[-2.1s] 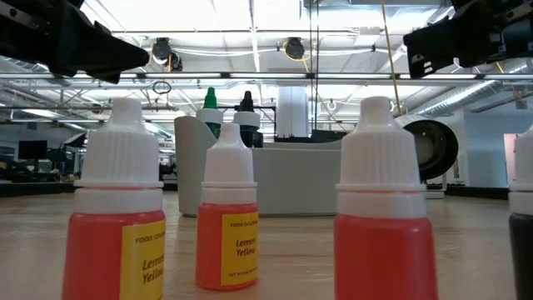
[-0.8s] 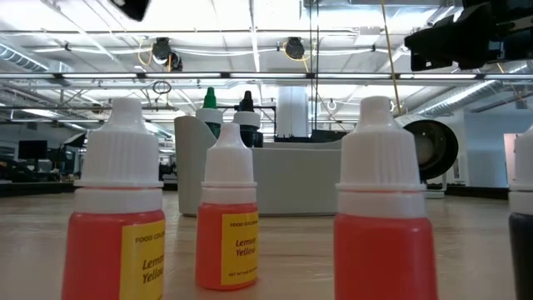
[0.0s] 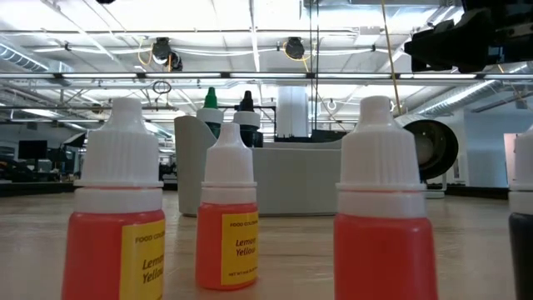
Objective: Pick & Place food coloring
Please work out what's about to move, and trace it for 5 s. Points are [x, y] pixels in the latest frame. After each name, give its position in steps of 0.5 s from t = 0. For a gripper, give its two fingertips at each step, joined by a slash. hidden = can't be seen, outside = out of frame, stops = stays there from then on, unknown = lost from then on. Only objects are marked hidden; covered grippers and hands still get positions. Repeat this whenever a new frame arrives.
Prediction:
lemon yellow food coloring bottle: [117, 217] [117, 217] [117, 217] [117, 217] [117, 217] [117, 217] [114, 218] [102, 184] [61, 46] hidden [340, 53]
robot's left gripper: outside [155, 81]/outside [186, 131]/[101, 72] [205, 169]/[137, 145] [197, 173]/[111, 145] [194, 174]/[100, 149] [175, 174]/[117, 159] [145, 169]/[119, 162] outside outside [343, 56]/[346, 53]
robot's right gripper: [407, 48]/[407, 48] [407, 49]/[407, 49] [408, 54]/[408, 54] [408, 55]/[408, 55] [408, 56]/[408, 56] stops

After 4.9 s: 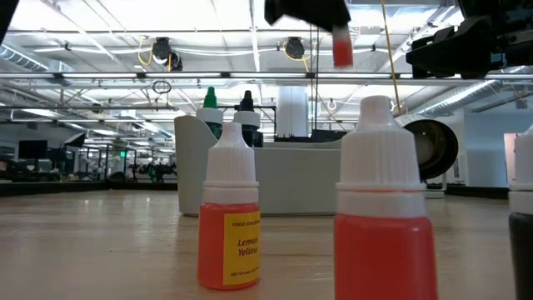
lemon yellow food coloring bottle: [341, 40] [337, 103] [321, 138] [319, 152] hidden hidden hidden hidden hidden hidden hidden
robot's left gripper: [343, 31]/[346, 27] [332, 105]/[334, 105] [327, 128]/[328, 128] [326, 141]/[325, 141] [318, 164]/[316, 166] [314, 175]/[313, 177] [325, 155]/[322, 158] outside [183, 13]/[183, 13] [168, 73]/[168, 73] [179, 84]/[179, 84]

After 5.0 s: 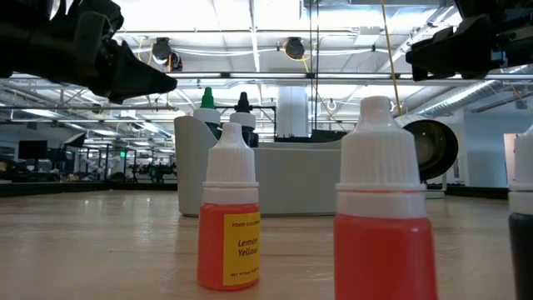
robot's left gripper: [179, 84]/[179, 84] [179, 84]/[179, 83] [179, 85]/[179, 83] [179, 85]/[179, 83] [179, 85]/[179, 83] [183, 85]/[183, 84] [183, 85]/[183, 83] [148, 24]/[146, 22] [139, 36]/[138, 35] [146, 61]/[144, 58] [143, 63]/[140, 59]
robot's right gripper: [408, 57]/[408, 57] [412, 51]/[412, 51] [412, 46]/[412, 46] [427, 1]/[427, 1] outside outside outside outside outside outside outside

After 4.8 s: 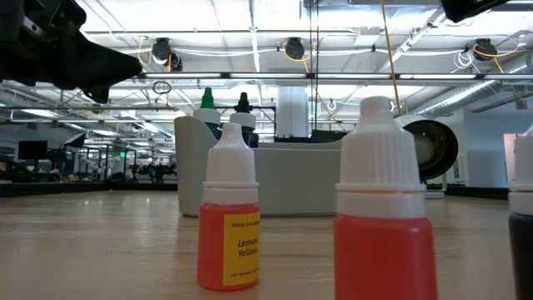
purple food coloring bottle with white cap: [526, 217] [526, 217] hidden hidden hidden hidden [531, 222] [531, 222] hidden hidden [306, 102]
robot's right gripper: outside outside/[418, 72] outside/[465, 193] outside/[490, 204] outside/[469, 184] outside/[448, 213] outside/[475, 224] outside/[511, 229] outside [300, 8]/[297, 12] [293, 92]/[293, 93]

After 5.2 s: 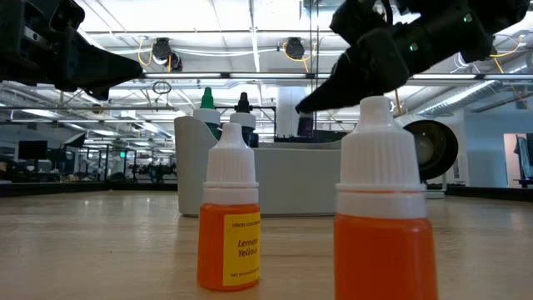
purple food coloring bottle with white cap: [306, 118] [309, 83] [308, 119] [305, 141] hidden hidden hidden hidden hidden hidden hidden
robot's right gripper: [297, 112]/[297, 112] [299, 83]/[299, 85] [299, 112]/[302, 113] [296, 139]/[298, 140] [291, 143]/[292, 143] [291, 109]/[295, 110] [294, 152]/[298, 152] [294, 162]/[299, 161] [293, 169]/[297, 168] [289, 178]/[294, 178] [300, 181]/[304, 180]

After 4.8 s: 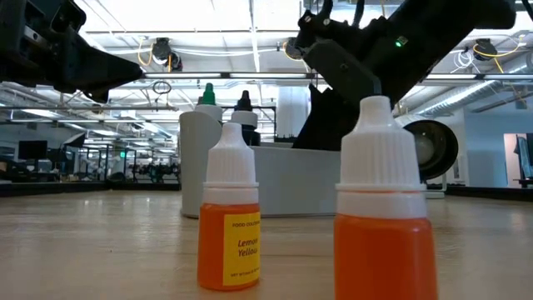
large green-capped bottle: [208, 147] [211, 146] [217, 145] [219, 145] [222, 145] [224, 145] [224, 145] [218, 146] [207, 149] stops
large black-capped bottle: [244, 150] [245, 149] [251, 149] [252, 149] [254, 149] [255, 149] [255, 149] [251, 150] [242, 151] stops
robot's left gripper: [143, 71]/[140, 68] [143, 71]/[140, 67] [143, 71]/[140, 67] [129, 60]/[122, 55] [64, 67]/[63, 66] [123, 103]/[122, 103] [152, 134]/[151, 134] [177, 146]/[177, 146] [188, 166]/[187, 166] [191, 164]/[191, 164] [192, 163]/[192, 163]
robot's right gripper: [294, 173]/[298, 172] [299, 181]/[303, 180] [295, 178]/[304, 176] [294, 112]/[300, 113] [363, 58]/[363, 58] [398, 148]/[398, 148] [373, 168]/[373, 168] [372, 168]/[372, 168] [360, 191]/[360, 191] [365, 197]/[365, 197] [367, 198]/[367, 198]

